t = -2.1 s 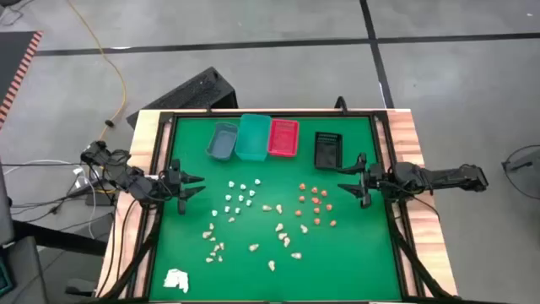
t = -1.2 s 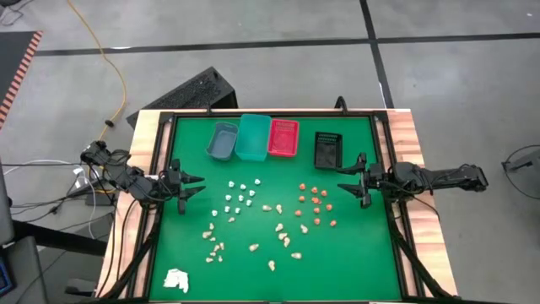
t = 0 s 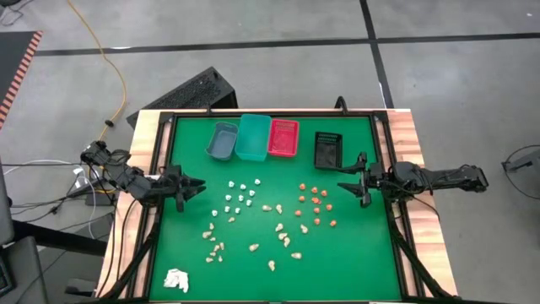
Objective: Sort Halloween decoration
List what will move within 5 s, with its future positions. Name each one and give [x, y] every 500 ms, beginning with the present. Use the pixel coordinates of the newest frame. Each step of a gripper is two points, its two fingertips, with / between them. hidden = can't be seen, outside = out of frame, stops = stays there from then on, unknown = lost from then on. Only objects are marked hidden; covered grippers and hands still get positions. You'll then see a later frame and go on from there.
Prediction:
robot's left gripper: [205, 182]/[205, 187] [202, 171]/[203, 174] [190, 162]/[187, 164] [192, 157]/[191, 161] [189, 146]/[189, 151] stops
robot's right gripper: [334, 185]/[334, 172] [335, 182]/[334, 174] [349, 166]/[343, 161] [358, 142]/[357, 130] [333, 152]/[335, 137] [290, 172]/[293, 158] [263, 184]/[265, 170] [256, 188]/[258, 175] stops

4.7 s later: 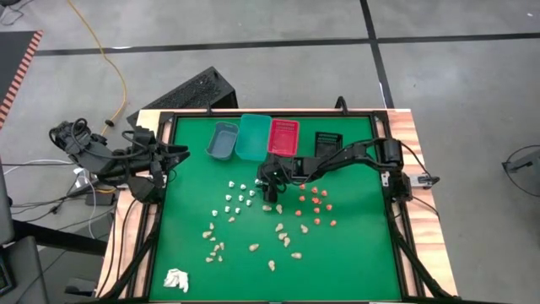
white ghost figurine: [257, 182] [257, 182] [257, 182] [257, 182] [257, 181] [252, 155] [248, 135] hidden hidden hidden hidden
robot's right gripper: [256, 187]/[259, 175] [255, 186]/[257, 175] [255, 185]/[256, 175] [255, 187]/[257, 178] [256, 183]/[256, 181] [246, 169]/[247, 168] [251, 131]/[252, 131] [257, 135]/[257, 134] [255, 136]/[257, 130] [243, 155]/[243, 149] [243, 185]/[241, 178]

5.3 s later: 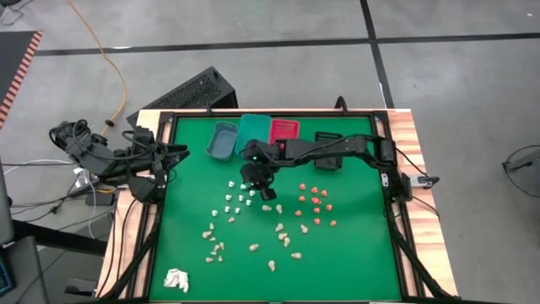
white ghost figurine: [251, 193] [251, 193] [251, 193] [248, 198] [248, 198] [247, 199] [247, 200] [247, 200] [246, 199] [245, 180] [246, 153]
robot's right gripper: [247, 191]/[244, 184] [248, 195]/[246, 189] [253, 197]/[251, 191] [251, 196]/[249, 189] [251, 198]/[248, 192] [251, 199]/[249, 193] [251, 200]/[248, 195] [250, 198]/[250, 198] [250, 197]/[250, 197] [248, 185]/[248, 185] [255, 139]/[255, 139]

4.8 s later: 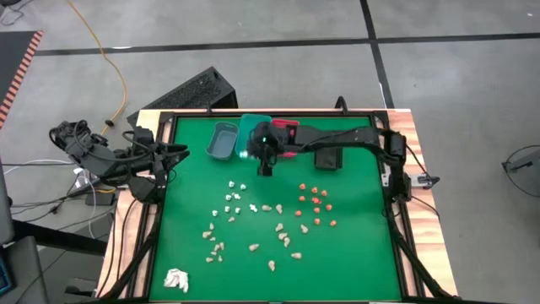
white ghost figurine: [244, 154] [249, 152] [255, 151] stops
orange mini pumpkin: [333, 223] [333, 223] [333, 223] [333, 223] [333, 223] [333, 223] [333, 223] hidden hidden [336, 215] [337, 197]
robot's left gripper: [188, 148]/[190, 153] [187, 145]/[189, 150] [187, 144]/[189, 149] [187, 145]/[189, 150] [187, 147]/[190, 152] [188, 145]/[190, 151] [196, 156]/[198, 162] [196, 156]/[200, 165] [196, 154]/[200, 162] [196, 148]/[201, 155] [196, 148]/[201, 155]
robot's right gripper: [250, 152]/[250, 152] [257, 139]/[257, 139] [257, 140]/[259, 134] [290, 124]/[293, 118] [334, 174]/[337, 168] [336, 211]/[339, 205] [333, 219]/[339, 212] [330, 219]/[337, 209] [332, 222]/[339, 214] [334, 223]/[338, 219] [336, 225]/[337, 224]

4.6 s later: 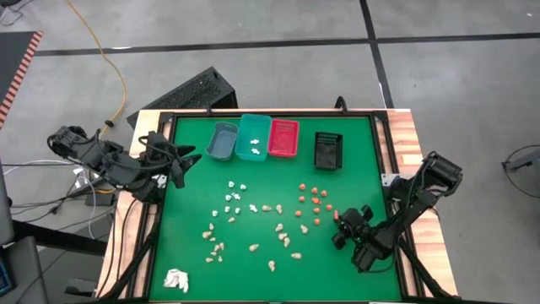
orange mini pumpkin: [336, 215] [337, 193] [339, 170] [341, 148] hidden [328, 142] hidden hidden hidden [333, 150] [333, 150]
robot's right gripper: [335, 223]/[337, 220] [337, 223]/[337, 223] [337, 191]/[337, 191] [344, 152]/[344, 152] [336, 141]/[336, 141] [332, 145]/[332, 145] [326, 149]/[332, 144] [327, 156]/[334, 151] [334, 154]/[339, 149] [334, 157]/[339, 152] [329, 172]/[331, 167]

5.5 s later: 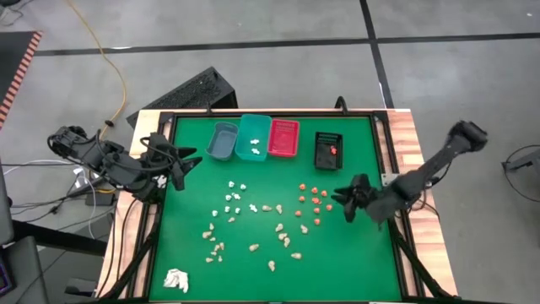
orange mini pumpkin: [329, 207] [329, 207] [330, 206] [328, 208] [327, 196] hidden hidden [323, 153] [319, 152] [318, 150] [317, 146]
robot's left gripper: [197, 150]/[202, 157] [201, 152]/[206, 161] [202, 154]/[207, 162] [202, 154]/[207, 162] [202, 155]/[208, 163] [203, 158]/[208, 166] stops
robot's right gripper: [329, 197]/[333, 192] [326, 208]/[330, 204] [325, 208]/[329, 205] [325, 210]/[325, 209] [326, 192]/[327, 192] [342, 150]/[344, 149] [336, 146]/[338, 145] [333, 145]/[339, 142] [343, 168]/[344, 167] [338, 174]/[338, 174] [328, 157]/[328, 157]

